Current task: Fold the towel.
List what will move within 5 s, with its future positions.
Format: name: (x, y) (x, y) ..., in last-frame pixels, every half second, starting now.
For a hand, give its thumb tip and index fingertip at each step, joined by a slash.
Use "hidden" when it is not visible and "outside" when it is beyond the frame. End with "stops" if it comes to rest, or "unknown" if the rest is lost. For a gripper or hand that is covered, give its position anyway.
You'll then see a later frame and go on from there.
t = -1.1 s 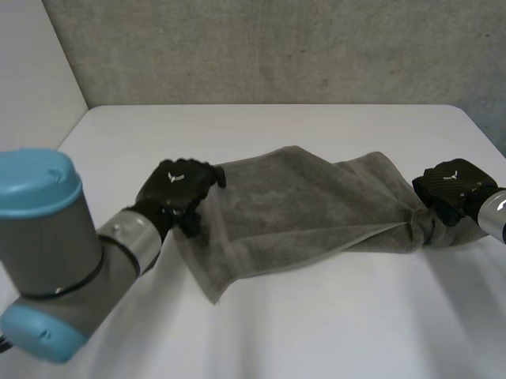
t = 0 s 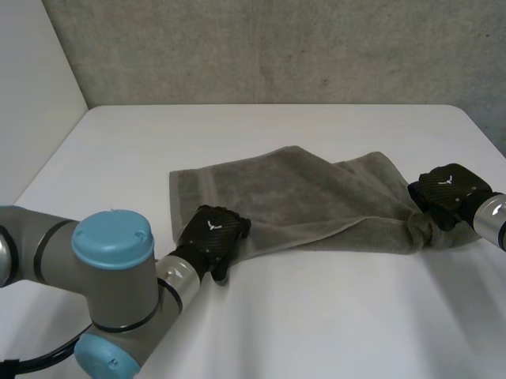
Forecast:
grey towel: (306, 208) (307, 206) (314, 202) (311, 207) (300, 219) (284, 213) (277, 207) stops
left hand: (219, 279)/(247, 232) (215, 262)/(240, 221) (204, 229)/(225, 190) (176, 214)/(192, 179) (140, 217)/(151, 188) (130, 198)/(135, 173) (139, 185)/(138, 149) (147, 185)/(142, 131) (138, 236)/(161, 196) (142, 244)/(160, 209) (137, 243)/(155, 209)
right hand: (444, 228)/(416, 201) (444, 230)/(415, 204) (454, 213)/(427, 186) (451, 205)/(422, 180) (433, 211)/(400, 189) (403, 192)/(371, 166) (388, 171)/(358, 132) (389, 161)/(358, 106) (425, 242)/(395, 197) (420, 251)/(402, 223) (437, 241)/(417, 217)

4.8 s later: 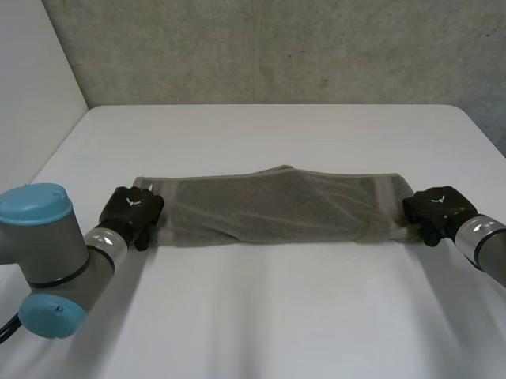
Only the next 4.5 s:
grey towel: (277, 209) (281, 212) (331, 218) (309, 219) (286, 221) (273, 222) (270, 222) (258, 223) (246, 224) (236, 224)
left hand: (142, 247)/(159, 212) (130, 237)/(149, 203) (135, 216)/(150, 135) (169, 224)/(187, 144) (203, 231)/(224, 153) (222, 237)/(246, 160) (216, 237)/(238, 160) (196, 222)/(211, 143) (176, 206)/(184, 126) (160, 194)/(162, 112)
right hand: (430, 242)/(410, 219) (448, 238)/(429, 215) (504, 200)/(497, 171) (451, 222)/(437, 189) (398, 243)/(377, 208) (364, 256)/(341, 221) (352, 256)/(331, 225) (303, 259)/(276, 227) (255, 263)/(221, 229) (217, 265)/(177, 231)

